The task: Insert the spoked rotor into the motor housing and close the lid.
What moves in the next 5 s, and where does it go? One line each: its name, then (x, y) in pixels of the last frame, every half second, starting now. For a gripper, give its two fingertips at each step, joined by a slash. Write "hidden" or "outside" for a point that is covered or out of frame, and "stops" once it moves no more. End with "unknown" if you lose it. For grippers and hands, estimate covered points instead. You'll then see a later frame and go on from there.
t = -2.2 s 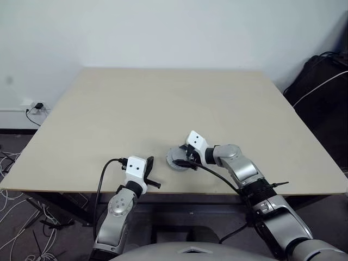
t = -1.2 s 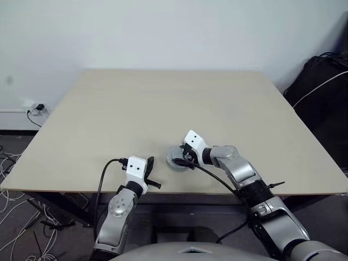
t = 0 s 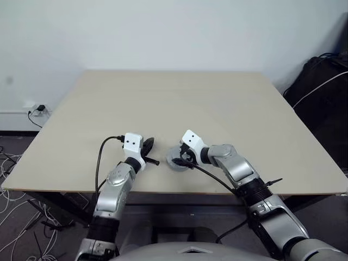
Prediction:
gray round motor housing with lid: (178, 158) (178, 159) (179, 160) (183, 160) (183, 160) (181, 160) (177, 161) (173, 161) (172, 161) (172, 161) (172, 155)
left gripper: (151, 139)/(154, 138) (163, 145)/(167, 145) (169, 149)/(173, 150) (172, 150)/(176, 151) (173, 150)/(177, 151) (172, 149)/(175, 151) (169, 149)/(172, 150) (165, 148)/(169, 149) (164, 148)/(168, 149) (155, 140)/(159, 140) (146, 141)/(149, 139)
right gripper: (171, 160)/(181, 147) (171, 161)/(180, 147) (171, 161)/(181, 148) (182, 166)/(194, 151) (183, 157)/(188, 157) (180, 154)/(185, 161) (178, 155)/(186, 167) (176, 158)/(183, 168) (175, 162)/(181, 169) (176, 162)/(182, 169) (178, 156)/(182, 163)

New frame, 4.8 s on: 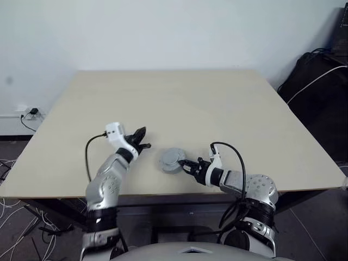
gray round motor housing with lid: (173, 161) (172, 146) (166, 148) (161, 149) (156, 153) (150, 151) (140, 138) (130, 126) (134, 126) (133, 128) (131, 131)
left gripper: (143, 129)/(146, 127) (150, 159)/(153, 157) (149, 155)/(152, 159) (147, 151)/(151, 162) (150, 150)/(152, 163) (149, 146)/(149, 158) (139, 133)/(140, 143) (129, 121)/(130, 129) (134, 119)/(133, 128) (128, 125)/(132, 134) (110, 146)/(129, 146)
right gripper: (178, 162)/(183, 168) (179, 148)/(182, 155) (174, 149)/(177, 156) (169, 151)/(173, 158) (166, 155)/(169, 162) (166, 155)/(173, 160) (171, 153)/(183, 149) (176, 151)/(194, 139) (175, 153)/(193, 142) (180, 151)/(198, 141) (192, 145)/(213, 139)

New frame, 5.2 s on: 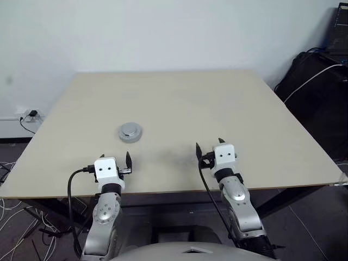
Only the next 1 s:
left gripper: (103, 154)/(127, 151) (107, 150)/(132, 148) (109, 149)/(134, 147)
right gripper: (197, 142)/(219, 138) (198, 146)/(222, 142) (201, 145)/(225, 142)

